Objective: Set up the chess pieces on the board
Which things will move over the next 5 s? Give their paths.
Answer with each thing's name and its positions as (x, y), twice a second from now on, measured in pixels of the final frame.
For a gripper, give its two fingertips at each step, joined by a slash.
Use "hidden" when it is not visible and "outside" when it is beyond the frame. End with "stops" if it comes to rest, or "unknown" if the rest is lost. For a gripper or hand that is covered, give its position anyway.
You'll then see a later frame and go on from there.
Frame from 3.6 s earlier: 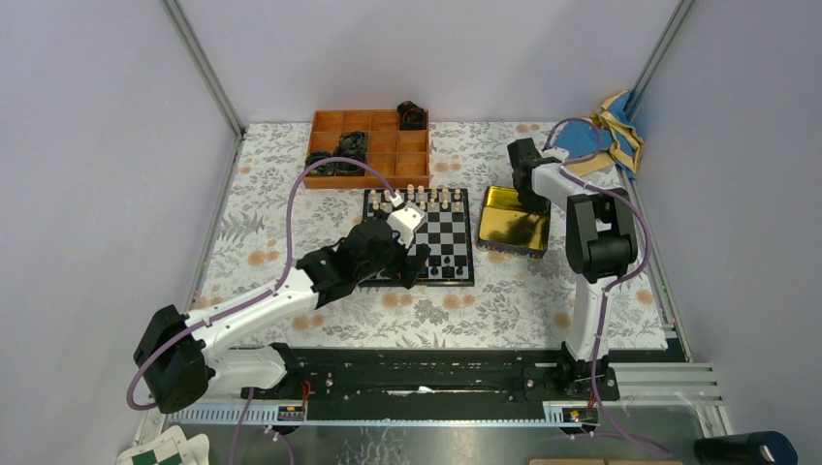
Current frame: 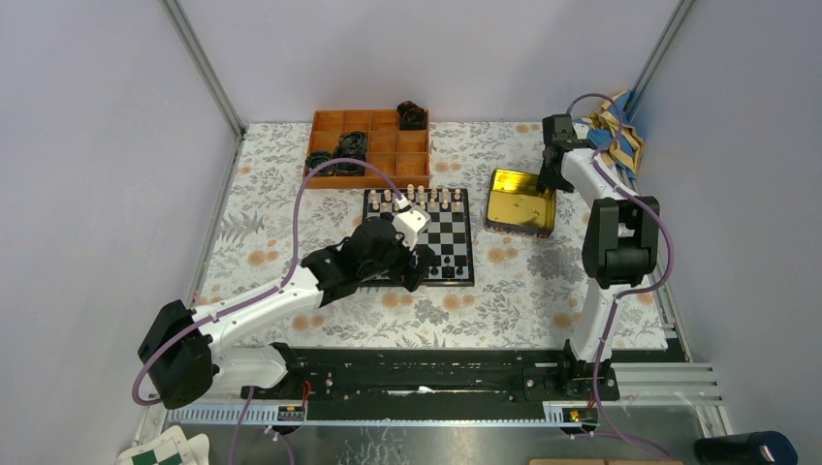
black chess pawn: hidden hidden (528, 195) (511, 200) (496, 202) stops
right gripper: (542, 191)/(550, 193) (545, 194)/(553, 196) (549, 196)/(557, 198) (547, 200)/(554, 202) (543, 203)/(551, 206) (538, 198)/(546, 201) (523, 188)/(532, 191) (497, 195)/(508, 198) (492, 197)/(502, 201) (488, 199)/(497, 203) (489, 199)/(496, 203)

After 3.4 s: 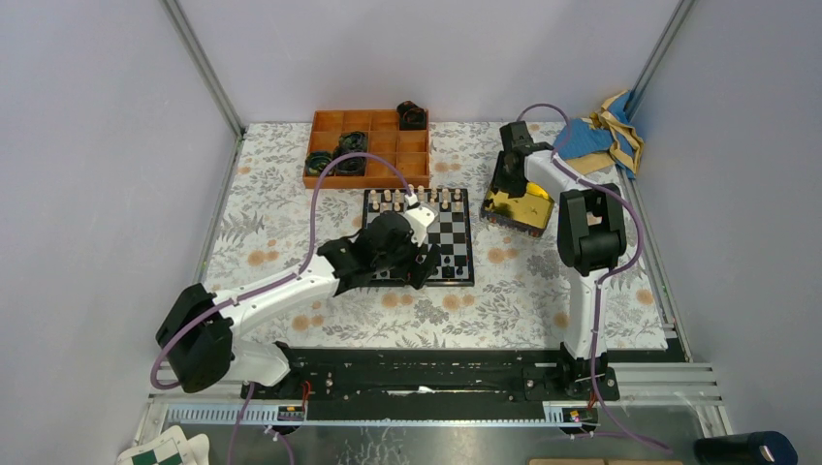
left gripper: (419, 286)/(438, 253) (420, 285)/(438, 251) (421, 284)/(439, 251) (421, 284)/(441, 252) (421, 285)/(440, 251) (420, 280)/(434, 243) (412, 275)/(422, 234) (404, 278)/(410, 238) (395, 287)/(398, 248) stops
right gripper: (498, 195)/(509, 198) (493, 197)/(503, 201) (488, 199)/(497, 203) (489, 199)/(495, 203) (493, 199)/(499, 202) (496, 190)/(504, 191) (474, 212)/(481, 213) (457, 241)/(465, 241) (452, 256)/(460, 256) stops

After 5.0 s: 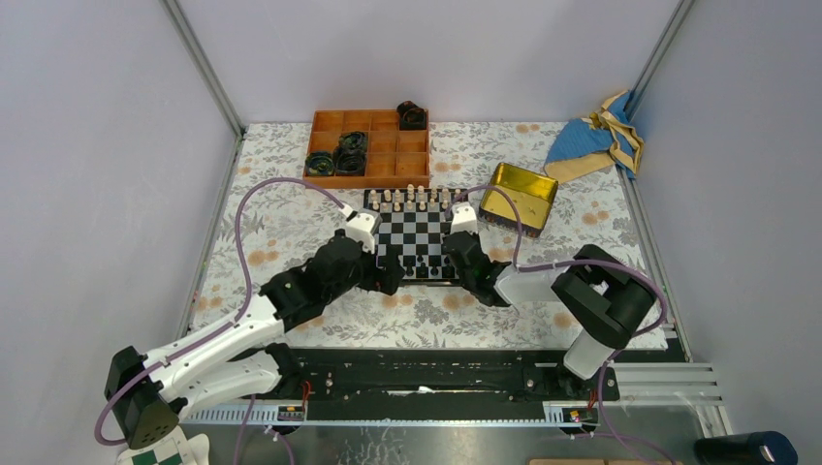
right gripper: (452, 262)/(460, 262) (450, 251)/(457, 251) (454, 243)/(461, 243) (457, 241)/(464, 241) (456, 243)/(464, 243) (456, 244)/(464, 244) stops

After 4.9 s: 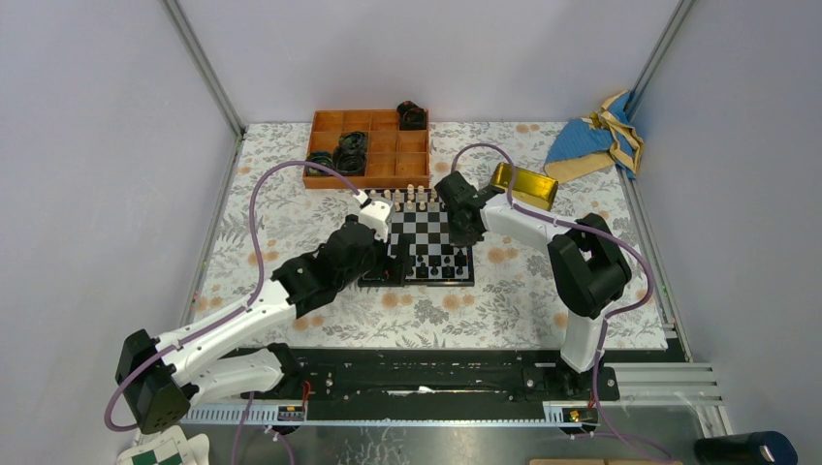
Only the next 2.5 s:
left gripper: (399, 283)/(403, 243) (399, 283)/(404, 243) (399, 283)/(405, 243) (370, 254)/(380, 226) (336, 220)/(351, 207) (316, 200)/(335, 197)
right gripper: (456, 249)/(465, 249) (456, 251)/(466, 251) (456, 240)/(467, 240) (467, 232)/(479, 232) (481, 227)/(492, 227) (488, 224)/(500, 224)

